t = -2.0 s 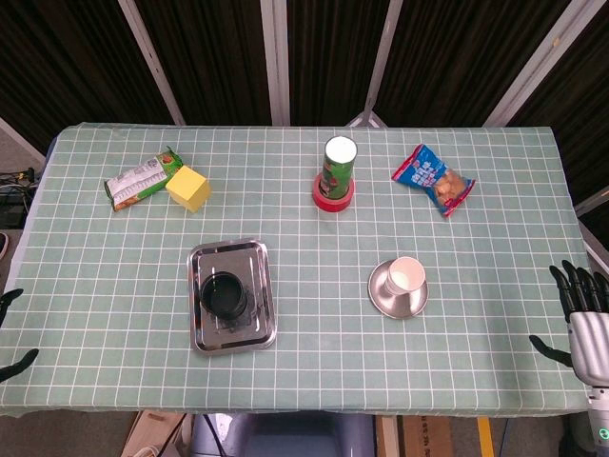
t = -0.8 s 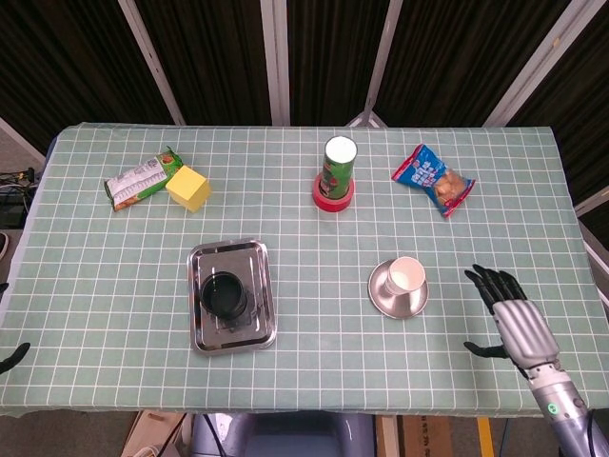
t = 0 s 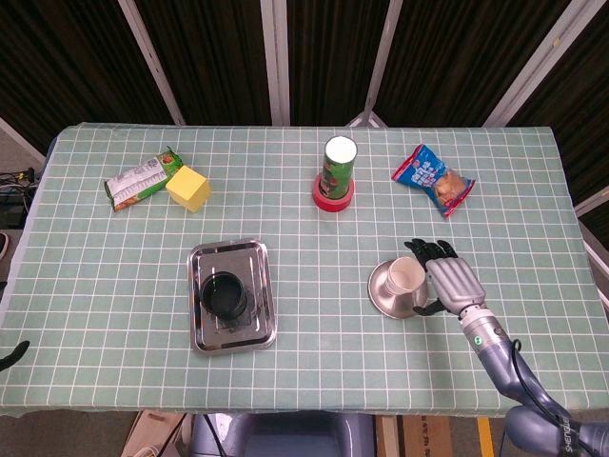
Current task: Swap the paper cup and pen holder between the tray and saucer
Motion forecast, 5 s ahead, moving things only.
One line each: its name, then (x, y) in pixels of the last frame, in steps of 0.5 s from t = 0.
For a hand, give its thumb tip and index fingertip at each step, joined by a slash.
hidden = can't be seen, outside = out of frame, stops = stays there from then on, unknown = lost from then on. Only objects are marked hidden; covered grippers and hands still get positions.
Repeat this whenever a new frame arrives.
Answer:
white paper cup: (404, 276) (403, 278) (390, 272) (358, 260) (334, 238) (327, 242) (326, 247) stops
left robot hand: (28, 342)/(6, 284) (25, 340)/(2, 283) (21, 340)/(0, 283) (16, 340)/(0, 283) (11, 339)/(0, 282) (13, 338)/(0, 281) (14, 336)/(0, 279) (49, 335)/(37, 275) (124, 321)/(131, 259) (193, 319)/(216, 257) (211, 324)/(240, 268)
right robot hand: (414, 308)/(404, 244) (400, 304)/(391, 248) (385, 292)/(380, 249) (353, 278)/(349, 238) (326, 254)/(327, 216) (320, 258)/(320, 218) (328, 272)/(323, 215) (419, 295)/(422, 229) (495, 340)/(508, 270) (506, 353)/(522, 283) (506, 352)/(524, 282)

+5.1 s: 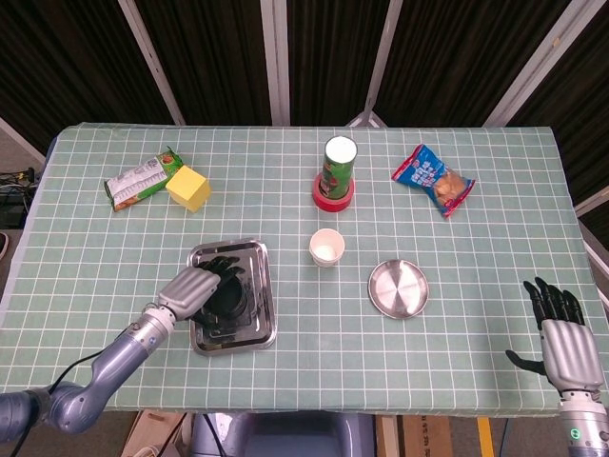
black pen holder: (224, 295) (223, 296) (241, 298) (283, 303) (319, 313) (329, 312) stops
left robot hand: (213, 325)/(244, 270) (223, 321)/(246, 280) (238, 321)/(262, 283) (275, 327)/(304, 288) (316, 334)/(343, 298) (316, 334)/(344, 285) (312, 303)/(338, 252) (312, 275)/(332, 226) (325, 275)/(344, 230) (332, 274)/(348, 237) (330, 263)/(342, 238)
right robot hand: (506, 351)/(524, 282) (506, 349)/(527, 280) (509, 348)/(531, 278) (514, 346)/(539, 276) (519, 344)/(546, 275) (521, 344)/(551, 275) (525, 343)/(556, 275) (534, 342)/(567, 276) (539, 341)/(572, 276) stops

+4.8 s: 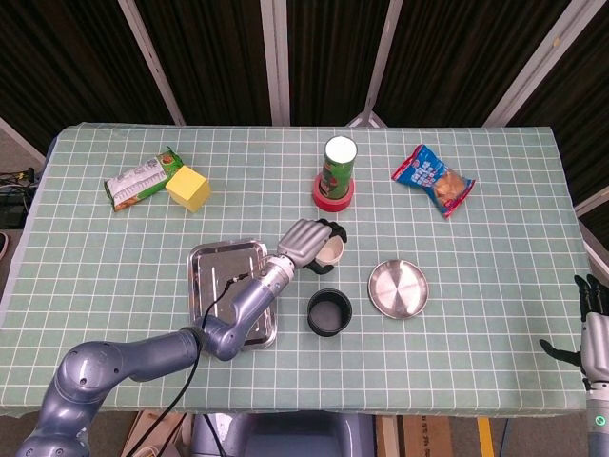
white paper cup: (326, 248) (319, 241) (269, 245) (233, 268) (226, 279) stops
left robot hand: (332, 268)/(345, 241) (326, 257)/(336, 234) (277, 262)/(287, 238) (239, 282)/(250, 259) (234, 301)/(252, 265) (191, 302)/(205, 254) (126, 314)/(126, 261) (79, 326)/(70, 273) (74, 320)/(63, 268) (71, 317)/(58, 264) (70, 315)/(55, 263)
right robot hand: (540, 340)/(575, 276) (540, 341)/(574, 277) (538, 342)/(572, 278) (538, 344)/(573, 279) (538, 344)/(572, 280) (529, 344)/(559, 278) (472, 340)/(479, 272) (397, 336)/(380, 269) (359, 338)/(335, 275) (339, 335)/(317, 279) (339, 333)/(320, 287)

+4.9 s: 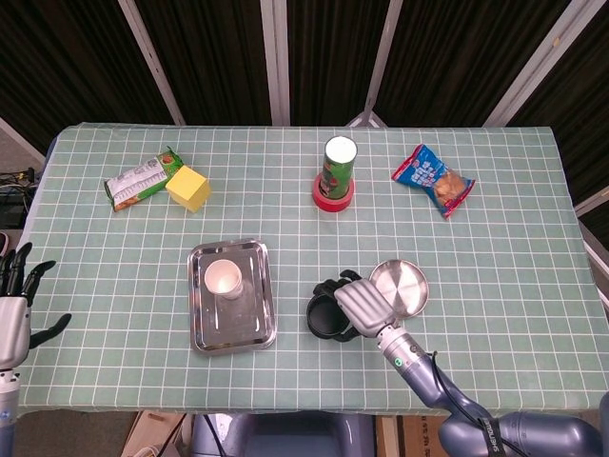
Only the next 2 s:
black pen holder: (328, 315) (355, 296) (387, 277) (409, 277) (409, 280)
right robot hand: (334, 337)/(314, 291) (359, 319)/(344, 270) (390, 300)/(379, 250) (413, 299)/(402, 251) (412, 303)/(402, 241)

